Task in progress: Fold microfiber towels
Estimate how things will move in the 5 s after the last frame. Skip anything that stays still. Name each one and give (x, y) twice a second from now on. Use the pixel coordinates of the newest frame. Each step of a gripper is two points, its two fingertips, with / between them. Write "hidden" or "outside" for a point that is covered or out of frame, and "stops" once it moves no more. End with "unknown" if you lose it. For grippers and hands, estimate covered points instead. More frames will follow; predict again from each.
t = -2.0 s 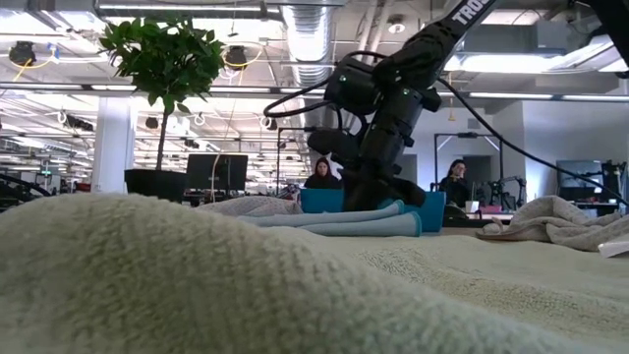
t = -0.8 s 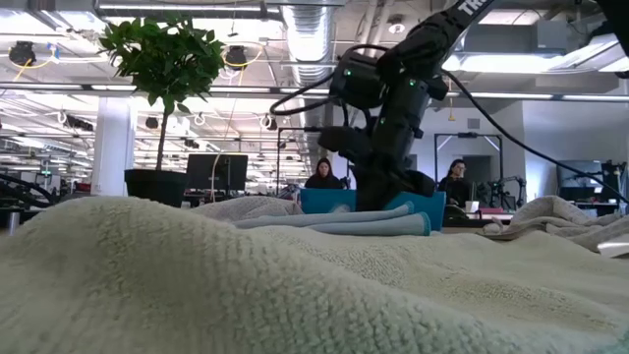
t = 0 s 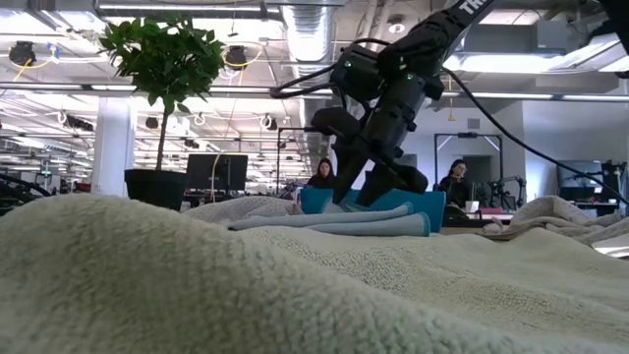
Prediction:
light blue microfiber towel: (344, 221) (343, 221) (342, 221) (339, 206) (352, 196) (367, 194) (381, 190) (387, 188) (382, 195) (379, 199) (378, 201)
robot's right gripper: (332, 201)/(351, 214) (332, 216)/(350, 227) (340, 222)/(341, 223) (341, 182)/(342, 182) (358, 156)/(358, 156) (372, 163)/(372, 163) (382, 165)/(383, 165) (388, 163)/(388, 163) (388, 199)/(389, 200) (392, 199)/(394, 200) (386, 198)/(402, 201)

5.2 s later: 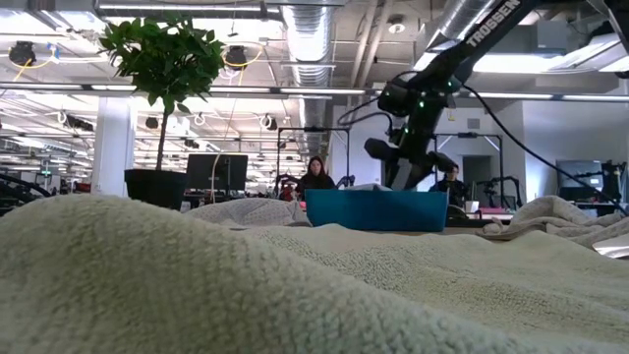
robot's left gripper: outside outside outside outside (211, 30)/(215, 18) (215, 27)/(220, 13) stops
robot's right gripper: (383, 189)/(402, 193) (350, 181)/(364, 188) (359, 209)/(374, 214) (361, 141)/(371, 149) (354, 139)/(353, 151) (324, 203)/(334, 207) (328, 218)/(340, 221) (328, 218)/(340, 221) (329, 219)/(342, 221) (332, 221)/(344, 224) (330, 235)/(344, 236)

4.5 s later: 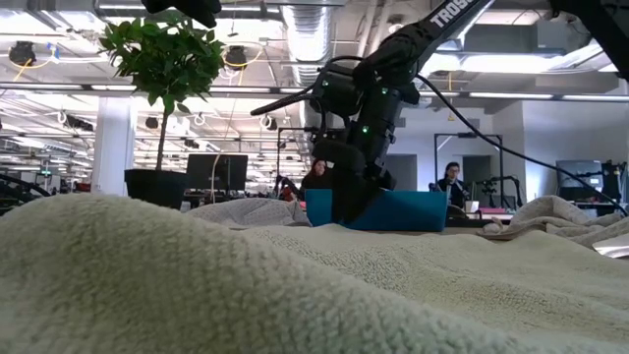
pale green microfiber towel: (290, 278) (294, 276) (298, 274) (303, 271) (319, 251) (326, 241) (330, 235) (329, 236) stops
robot's left gripper: (216, 26)/(220, 13) (218, 25)/(221, 11) (218, 24)/(222, 11) (217, 24)/(222, 10) (279, 35)/(280, 16) (315, 41)/(315, 26) (315, 157)/(312, 140) (331, 209)/(334, 205) (352, 219)/(356, 219) (341, 249)/(345, 252) (322, 246)/(322, 246)
robot's right gripper: (332, 221)/(344, 224) (330, 235)/(344, 236) (336, 220)/(336, 220) (356, 143)/(356, 143) (399, 17)/(398, 17) outside outside outside outside outside outside/(435, 0)

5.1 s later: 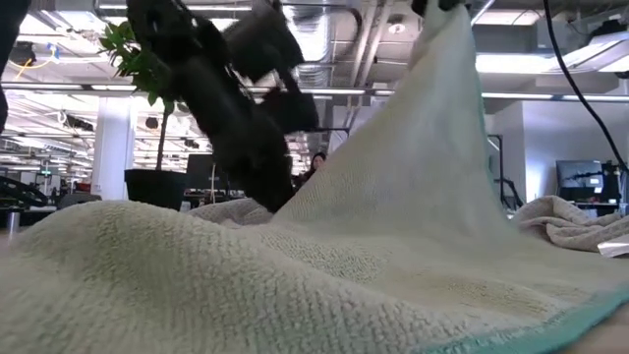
pale green microfiber towel: (324, 241) (313, 215) (329, 159) (314, 116) (324, 140) (338, 166) (343, 191) (342, 212) (345, 218) (351, 222) (349, 227)
robot's left gripper: (310, 229)/(310, 229) (258, 98)/(258, 98) (233, 26)/(233, 26) outside outside (102, 27)/(102, 27) (162, 88)/(162, 88) (187, 142)/(187, 142) (188, 179)/(188, 179) (192, 184)/(196, 185) (199, 176)/(212, 179)
robot's right gripper: (445, 7)/(445, 8) (450, 36)/(450, 37) (442, 55)/(443, 55) (426, 26)/(426, 26) (465, 8)/(465, 8) (545, 52)/(544, 53) (522, 146)/(522, 146) (474, 166)/(474, 166) (460, 168)/(460, 168) (460, 170)/(461, 167) (472, 159)/(470, 154)

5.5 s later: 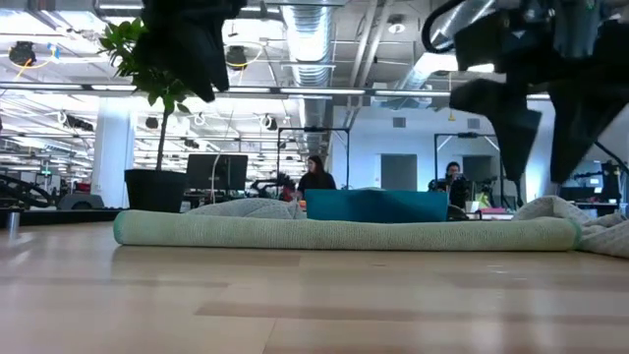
pale green microfiber towel: (346, 232) (344, 232) (342, 232) (329, 223) (299, 201) (276, 194) (254, 191) (247, 192) (243, 194) (229, 216) (226, 221)
robot's left gripper: (214, 102)/(226, 93) (212, 93)/(225, 82) (212, 93)/(225, 82) (210, 93)/(222, 82) (205, 90)/(217, 77) (201, 68)/(214, 52) (200, 47)/(212, 29) stops
robot's right gripper: (558, 183)/(512, 181) (566, 234)/(525, 226) (559, 248)/(531, 237) (515, 221)/(514, 220) (360, 131)/(360, 131) (299, 118)/(299, 118) (247, 100)/(247, 100) (224, 118)/(224, 118) (220, 119)/(223, 120) (213, 110)/(227, 119) (316, 125)/(337, 144)

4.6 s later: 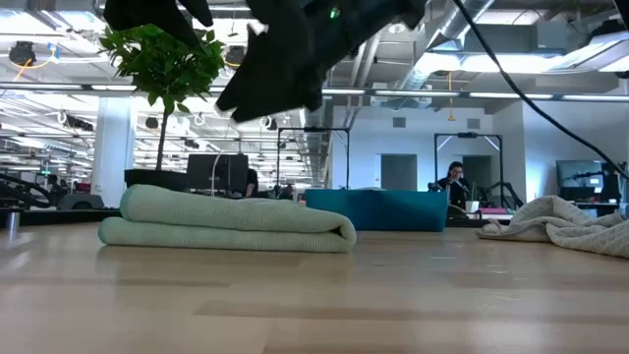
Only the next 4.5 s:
robot's left gripper: (199, 45)/(211, 27) (198, 45)/(210, 27) (197, 44)/(209, 26) (197, 45)/(209, 26) (198, 44)/(209, 26) (198, 44)/(209, 25) (138, 93)/(159, 73) (109, 170)/(138, 147) (88, 213)/(118, 191) (113, 230)/(142, 204)
robot's right gripper: (221, 102)/(236, 115) (318, 149)/(342, 165) (320, 219)/(347, 231) (330, 209)/(356, 218) (324, 228)/(350, 236) (320, 234)/(340, 241) (324, 236)/(325, 236) (323, 236)/(324, 236) (321, 235)/(322, 236) (318, 235)/(319, 235)

